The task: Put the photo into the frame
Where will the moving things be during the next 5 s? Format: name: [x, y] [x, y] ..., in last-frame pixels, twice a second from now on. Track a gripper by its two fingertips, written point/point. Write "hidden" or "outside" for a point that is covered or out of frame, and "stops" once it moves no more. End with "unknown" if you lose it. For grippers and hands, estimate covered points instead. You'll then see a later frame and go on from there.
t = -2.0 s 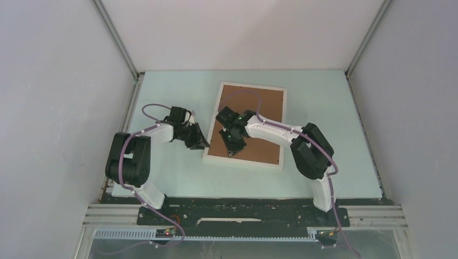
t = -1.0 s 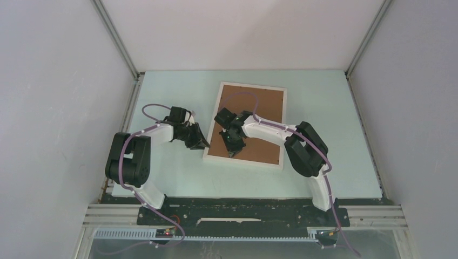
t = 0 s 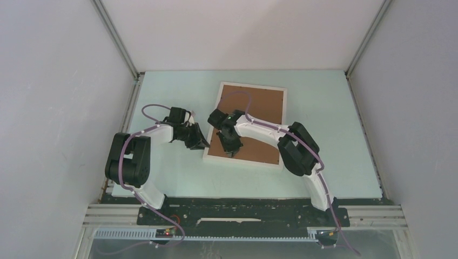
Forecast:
robot's right gripper: [232, 156]/[233, 156] [232, 148]/[235, 148] [266, 148]/[270, 147] [265, 155]/[267, 155] [267, 160]/[269, 160] [267, 160]/[269, 160] [267, 160]/[268, 159] [267, 159]/[268, 159] [268, 160]/[268, 160] [268, 160]/[268, 160] [267, 156]/[269, 156]

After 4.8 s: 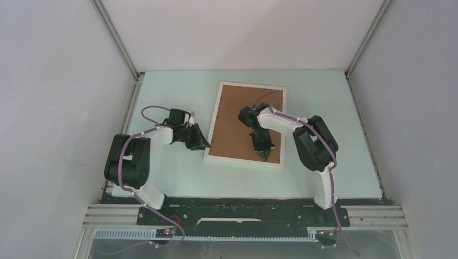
robot's left gripper: [207, 148]/[210, 146] [208, 148]/[210, 146] [208, 148]/[210, 146] [208, 148]/[210, 146] [208, 148]/[210, 146] [208, 148]/[210, 146] [208, 148]/[210, 146] [207, 149]/[209, 147] [206, 150]/[210, 148] [214, 152]/[215, 151] [226, 163]/[230, 160]
robot's right gripper: [268, 160]/[268, 160] [265, 133]/[267, 133] [268, 153]/[274, 153] [268, 158]/[273, 157] [267, 159]/[273, 158] [268, 159]/[272, 158] [267, 158]/[272, 158] [267, 129]/[276, 129] [265, 136]/[277, 136] [242, 145]/[254, 144] [238, 149]/[245, 148]

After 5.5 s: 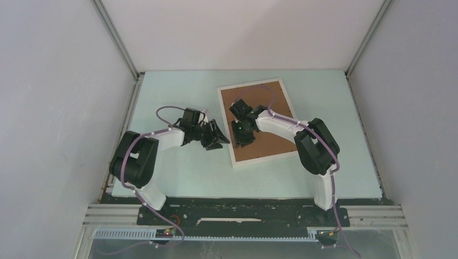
robot's left gripper: [222, 146]/[229, 142] [223, 150]/[228, 147] [224, 151]/[228, 147] [224, 151]/[228, 147] [224, 151]/[228, 147] [224, 151]/[228, 147] [221, 149]/[227, 145] [215, 146]/[225, 141] [175, 89]/[193, 94] [160, 103]/[179, 102] [162, 121]/[181, 119]
robot's right gripper: [237, 147]/[242, 146] [235, 146]/[239, 145] [236, 146]/[240, 145] [236, 146]/[240, 145] [235, 146]/[240, 145] [237, 146]/[240, 145] [241, 141]/[249, 139] [242, 114]/[254, 114] [296, 98]/[318, 95] [271, 123]/[291, 124] [234, 145]/[245, 145]

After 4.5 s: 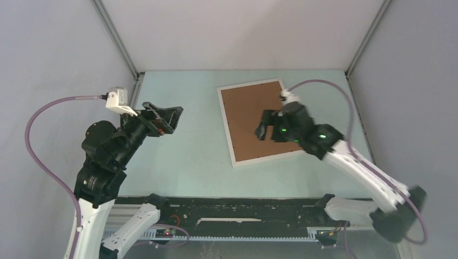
robot's left gripper: [161, 107]/[181, 105] [161, 124]/[181, 122] [159, 128]/[179, 128] [160, 131]/[180, 130] [154, 132]/[172, 122] [199, 140]/[208, 126] [216, 137]/[226, 127] [203, 138]/[213, 126] [195, 140]/[205, 128] [200, 144]/[209, 131] [218, 144]/[225, 133]
robot's right gripper: [256, 132]/[276, 133] [230, 146]/[240, 145] [230, 152]/[235, 151] [231, 153]/[237, 151] [232, 152]/[234, 152] [228, 146]/[229, 146] [239, 143]/[249, 143] [228, 157]/[240, 155] [225, 159]/[234, 158] [230, 156]/[230, 156] [229, 154]/[229, 154]

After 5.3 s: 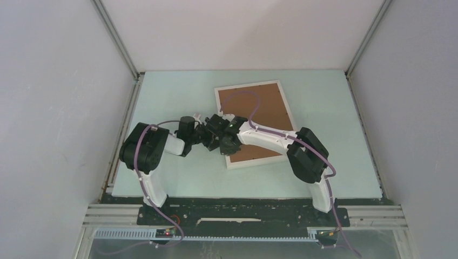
white picture frame with photo: [256, 123] [259, 120] [260, 114] [259, 112] [259, 110] [267, 109] [275, 108] [283, 113] [273, 110] [254, 110] [237, 112]
robot's left gripper: [224, 142]/[229, 132] [227, 138]/[229, 135] [227, 128]/[228, 124] [227, 127]/[228, 124] [224, 117]/[227, 112] [190, 103]/[200, 97] [195, 119]/[205, 111] [198, 124]/[208, 117] [200, 126]/[210, 119] [200, 128]/[210, 121] [194, 154]/[205, 142]
robot's right gripper: [229, 153]/[229, 153] [229, 150]/[237, 149] [242, 169]/[251, 153] [233, 144]/[239, 134] [239, 133]/[243, 129] [278, 109]/[285, 108] [304, 127]/[307, 130] [316, 135]/[317, 139] [302, 131]/[304, 134] [278, 134]/[279, 136] [263, 140]/[264, 142]

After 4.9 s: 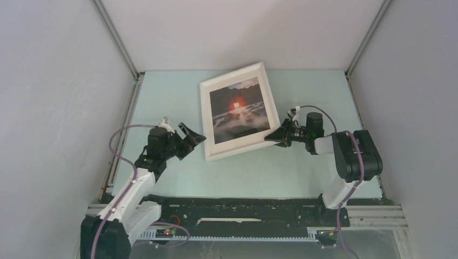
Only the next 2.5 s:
white picture frame with photo: [239, 112] [230, 115] [206, 123] [190, 128] [194, 133] [195, 134]
robot's left gripper: [193, 147]/[204, 137] [203, 153]/[212, 141] [198, 172]/[207, 160] [200, 180]/[211, 168] [187, 154]/[201, 146] [148, 108]/[168, 107]
robot's right gripper: [264, 138]/[265, 140] [260, 138]/[260, 140] [245, 134]/[245, 135] [235, 134]/[236, 136] [242, 134]/[253, 139] [269, 122]/[289, 119]

